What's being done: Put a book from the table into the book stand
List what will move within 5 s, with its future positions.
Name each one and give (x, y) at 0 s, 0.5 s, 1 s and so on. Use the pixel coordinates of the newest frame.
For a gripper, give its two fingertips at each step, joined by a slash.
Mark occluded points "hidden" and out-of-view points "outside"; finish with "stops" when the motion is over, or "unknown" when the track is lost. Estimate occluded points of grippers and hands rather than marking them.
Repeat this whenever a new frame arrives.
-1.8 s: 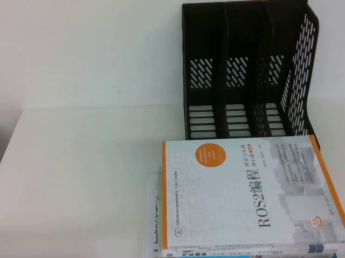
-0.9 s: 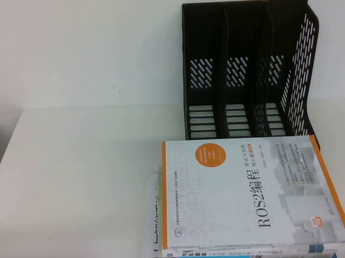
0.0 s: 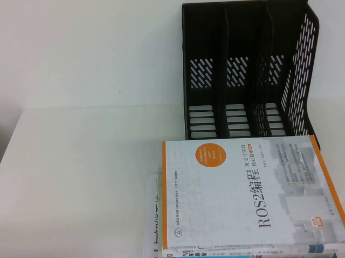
white and orange ROS2 book: (246, 191) (246, 191) (246, 191) (246, 191) (246, 191) (246, 191) (243, 191) (227, 190) (214, 187) (202, 185) (196, 184)
robot's left gripper: outside outside outside outside outside (54, 193)/(54, 193) (109, 181)/(109, 181) (111, 174)/(111, 174) (109, 174)/(117, 163) (124, 202)/(135, 182) (132, 192)/(141, 172)
robot's right gripper: outside outside outside outside outside outside outside (317, 192)/(317, 192) (301, 179)/(301, 179) (286, 178)/(287, 178) (275, 176)/(275, 176)

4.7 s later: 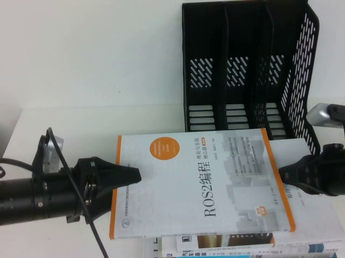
white and orange ROS2 book: (197, 184) (195, 184) (194, 185) (192, 185) (189, 183) (187, 181) (180, 169) (158, 119) (172, 68) (182, 39) (177, 30)
robot's left gripper: (132, 195)/(141, 174) (130, 202)/(141, 184) (129, 212)/(142, 196) (123, 209)/(135, 191) (129, 207)/(137, 187) (139, 198)/(141, 192) (134, 176)/(136, 173) (124, 109)/(128, 106) (147, 49)/(153, 46) (152, 18)/(158, 14) outside
robot's right gripper: (279, 178)/(279, 178) (274, 176)/(275, 176) (274, 176)/(274, 176) (274, 176)/(274, 176) (274, 177)/(274, 177) (266, 178)/(267, 178) (290, 162)/(290, 162) (317, 137)/(318, 137) (329, 119)/(329, 119) (333, 114)/(333, 114) (331, 130)/(332, 130)

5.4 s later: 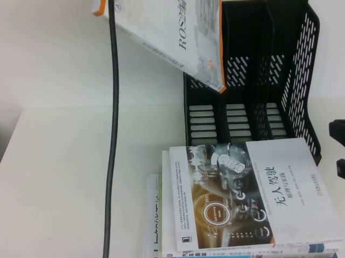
white and orange ROS2 book: (168, 15) (187, 56) (182, 75) (186, 79) (189, 82) (192, 84) (192, 84) (192, 84) (193, 85) (194, 82) (195, 78)
robot's left gripper: outside (166, 26)/(173, 24) (166, 53)/(172, 52) (177, 81)/(183, 80) (175, 71)/(196, 66) (149, 18)/(170, 14) (170, 35)/(204, 26) (162, 60)/(194, 55) (183, 77)/(189, 77) (185, 68)/(190, 67) (186, 67)/(195, 64)
robot's right gripper: (332, 129)/(333, 129) (333, 127)/(334, 127) (335, 125)/(335, 125) (333, 127)/(333, 127) (332, 127)/(332, 127) (329, 131)/(329, 131) (324, 138)/(325, 138) (324, 137)/(324, 137) (325, 136)/(325, 136) (327, 132)/(328, 132) (328, 131)/(328, 131)

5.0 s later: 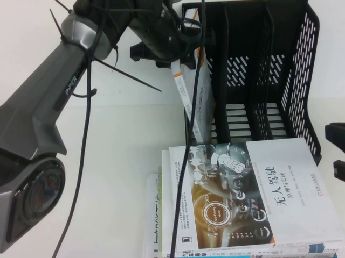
robot's left gripper: (186, 67)/(195, 64) (180, 22)/(198, 17) outside outside outside (74, 29)/(74, 30) (61, 57)/(62, 57) outside outside outside outside
robot's right gripper: (328, 131)/(328, 131) outside outside outside stops

